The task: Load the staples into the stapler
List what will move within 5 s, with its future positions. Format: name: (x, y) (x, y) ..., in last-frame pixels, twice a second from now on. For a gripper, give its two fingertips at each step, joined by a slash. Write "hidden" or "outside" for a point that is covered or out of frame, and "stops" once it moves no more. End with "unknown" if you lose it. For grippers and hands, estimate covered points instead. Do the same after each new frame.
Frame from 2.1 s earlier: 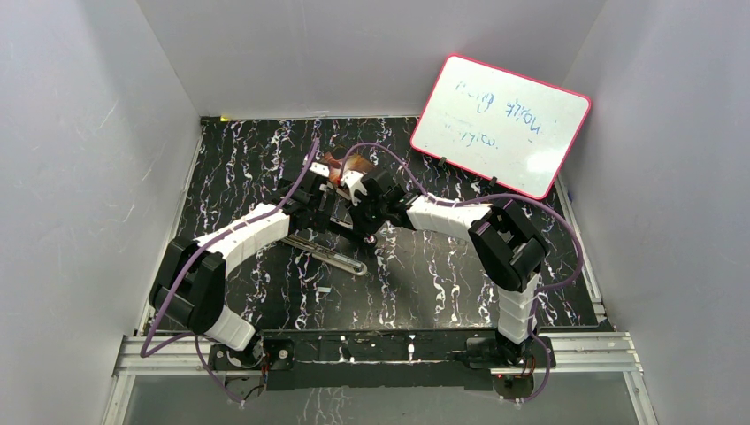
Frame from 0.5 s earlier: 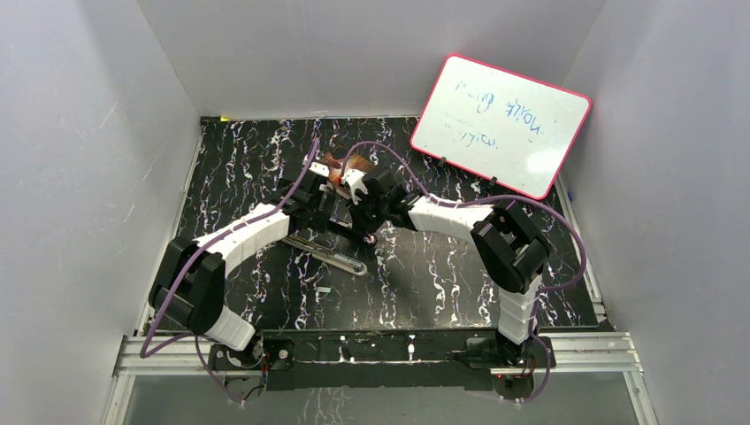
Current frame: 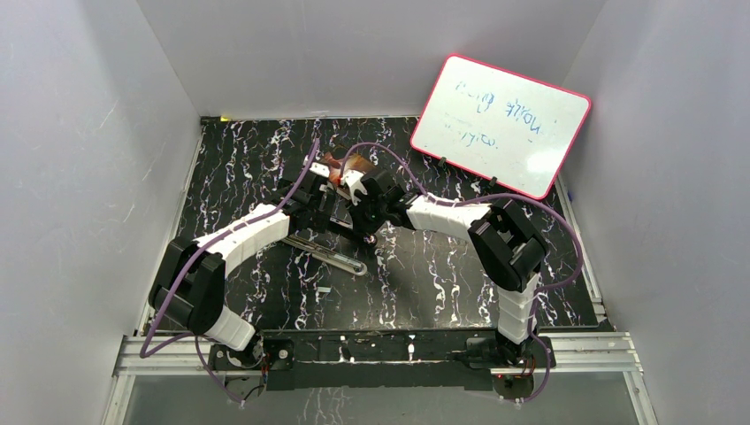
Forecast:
silver staple strip: hidden hidden hidden hidden hidden hidden hidden (360, 231) (342, 266) (337, 277) (337, 279)
right gripper: (354, 232)/(357, 229) (354, 230)/(357, 227) (354, 230)/(357, 227) (354, 230)/(357, 227) (354, 230)/(357, 227) (353, 230)/(357, 226) (356, 231)/(359, 227) (363, 235)/(365, 231) (345, 270)/(347, 265) (341, 281)/(343, 276) (341, 282)/(343, 278)

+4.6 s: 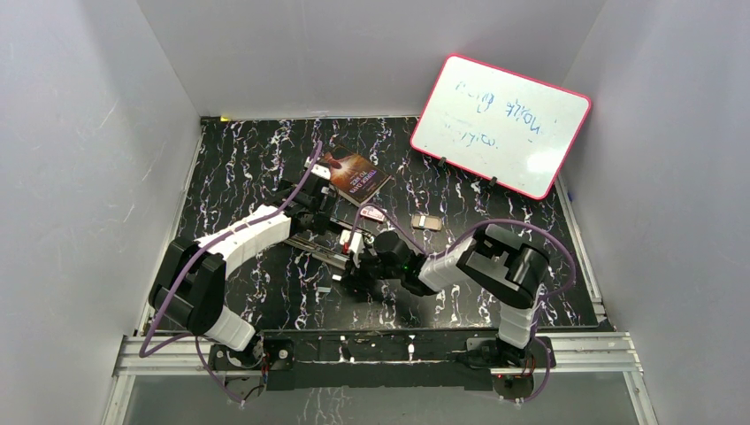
silver staple strip: (337, 278) (337, 279) (337, 280) (341, 264) (347, 244) hidden hidden hidden hidden hidden hidden
left gripper: (328, 220)/(322, 231) (329, 220)/(323, 232) (329, 220)/(323, 232) (329, 220)/(323, 232) (329, 220)/(323, 232) (329, 220)/(323, 232) (329, 220)/(323, 232) (329, 220)/(323, 232) (329, 220)/(323, 232) (327, 214)/(320, 225) (324, 204)/(313, 213)
right gripper: (341, 282)/(343, 277) (341, 283)/(343, 278) (341, 284)/(343, 279) (345, 268)/(348, 263) (351, 246)/(353, 241) (352, 237)/(355, 233) (353, 232)/(356, 229) stops

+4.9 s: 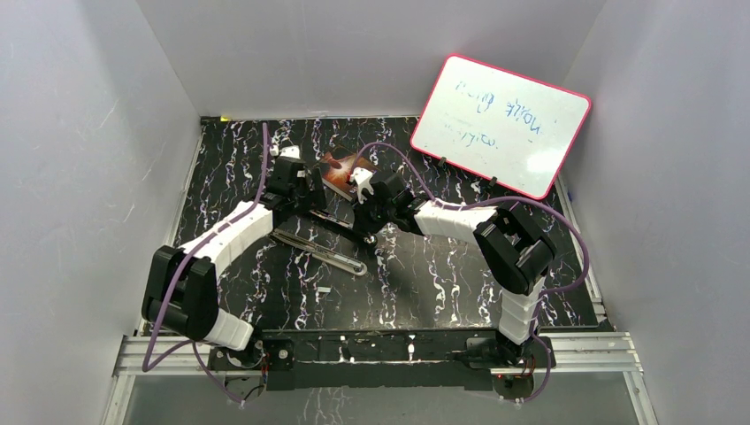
black stapler: (335, 223) (335, 224) (335, 224) (335, 224) (335, 224) (335, 224) (335, 224) (336, 232) (339, 246) stops
left gripper: (323, 203)/(313, 212) (325, 207)/(315, 217) (326, 211)/(316, 221) (327, 214)/(318, 224) (327, 214)/(318, 224) (327, 214)/(318, 224) (327, 214)/(318, 224) (329, 222)/(319, 232) (332, 236)/(321, 246) stops
right gripper: (354, 231)/(357, 228) (353, 229)/(356, 226) (351, 227)/(355, 223) (350, 225)/(354, 222) (350, 226)/(354, 222) (352, 228)/(355, 224) (351, 227)/(354, 223) (352, 227)/(355, 224) (354, 233)/(358, 229) (347, 243)/(350, 239) (350, 247)/(353, 243)

